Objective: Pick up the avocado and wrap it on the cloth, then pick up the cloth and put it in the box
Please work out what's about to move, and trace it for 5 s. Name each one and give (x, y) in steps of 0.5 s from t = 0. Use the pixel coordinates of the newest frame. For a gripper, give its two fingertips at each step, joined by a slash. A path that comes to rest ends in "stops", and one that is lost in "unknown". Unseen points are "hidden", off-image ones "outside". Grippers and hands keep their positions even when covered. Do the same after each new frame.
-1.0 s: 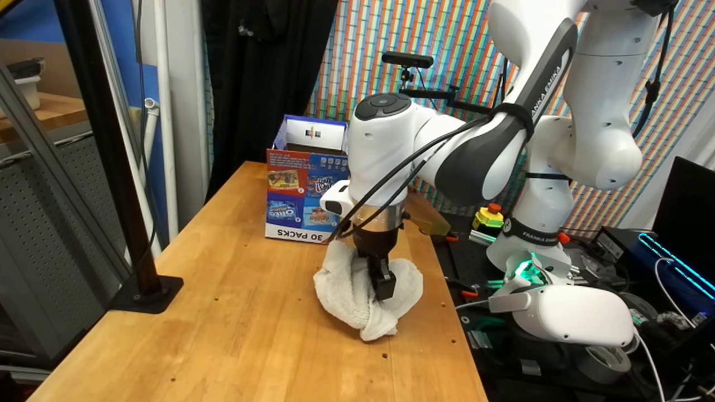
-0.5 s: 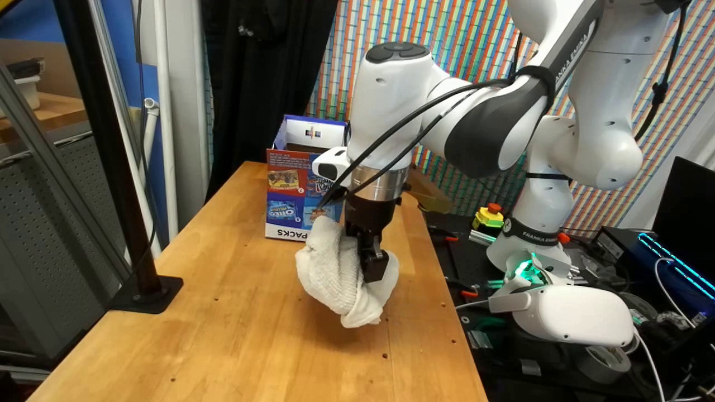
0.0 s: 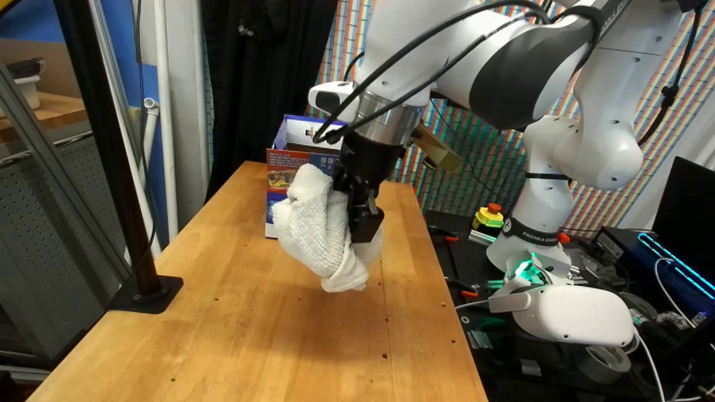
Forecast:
white cloth bundle: (326, 230) (293, 129) (275, 52) (292, 50) (301, 100) (312, 125) (311, 148) hidden hidden hidden hidden
gripper: (339, 229)/(342, 237) (305, 134)/(307, 142) (283, 51)/(282, 56) (298, 49)/(297, 53) (309, 110)/(308, 114) (326, 141)/(326, 145) (330, 176)/(330, 181) (331, 191)/(332, 196) (311, 160)/(311, 178) (301, 120)/(301, 142) (297, 97)/(299, 108)

